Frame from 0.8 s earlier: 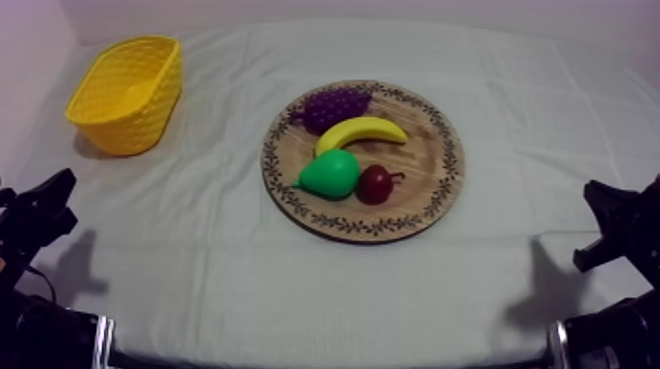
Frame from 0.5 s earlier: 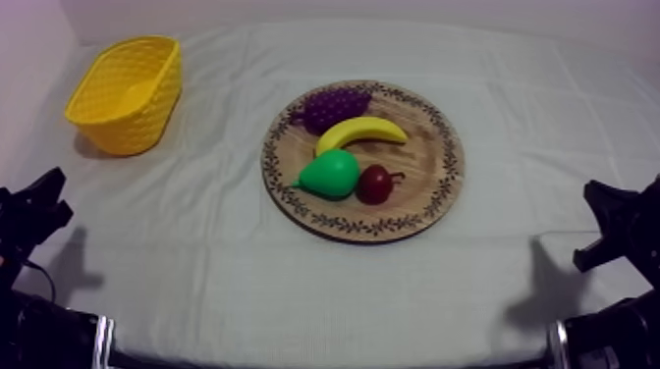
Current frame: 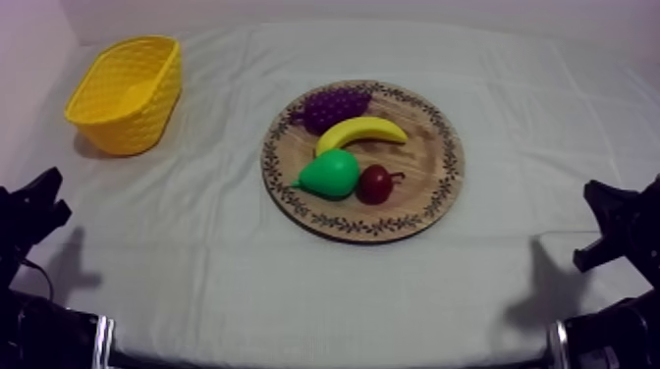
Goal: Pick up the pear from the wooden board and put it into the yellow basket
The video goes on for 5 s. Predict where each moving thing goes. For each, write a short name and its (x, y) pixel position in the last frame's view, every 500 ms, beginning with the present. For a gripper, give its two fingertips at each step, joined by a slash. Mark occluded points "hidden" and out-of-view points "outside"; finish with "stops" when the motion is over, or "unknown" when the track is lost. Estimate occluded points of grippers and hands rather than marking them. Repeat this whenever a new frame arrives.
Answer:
green toy pear: (329, 174) (329, 174) (329, 174) (329, 174) (329, 174) (329, 174) (329, 174) (329, 174) (330, 175) (328, 174) (300, 118)
robot's left gripper: (50, 174)/(50, 174) (21, 109)/(21, 109) (41, 23)/(41, 23) (125, 1)/(125, 1) (235, 70)/(235, 70) (297, 122)/(309, 156) (315, 130)/(342, 201) (315, 143)/(342, 206) (322, 158)/(346, 216) (325, 163)/(342, 199) (306, 140)/(325, 173)

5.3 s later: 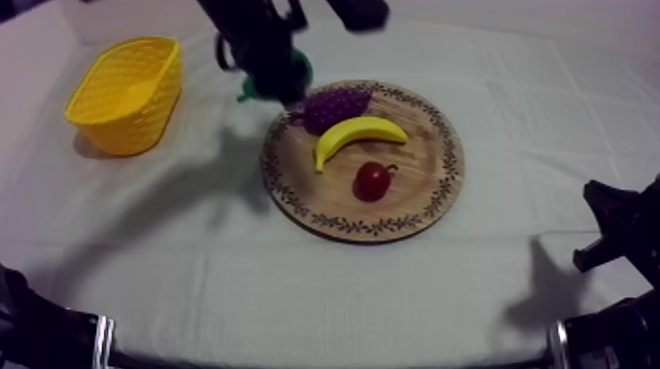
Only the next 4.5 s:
green toy pear: (279, 76) (179, 17) (127, 32) (131, 73) (133, 88) (127, 97) (123, 110) stops
robot's left gripper: (269, 76)/(294, 106) outside/(197, 3) (94, 5)/(125, 12) (86, 16)/(135, 24) (45, 6)/(101, 5) (7, 50)/(42, 41) (28, 132)/(32, 132) (51, 175)/(52, 175) stops

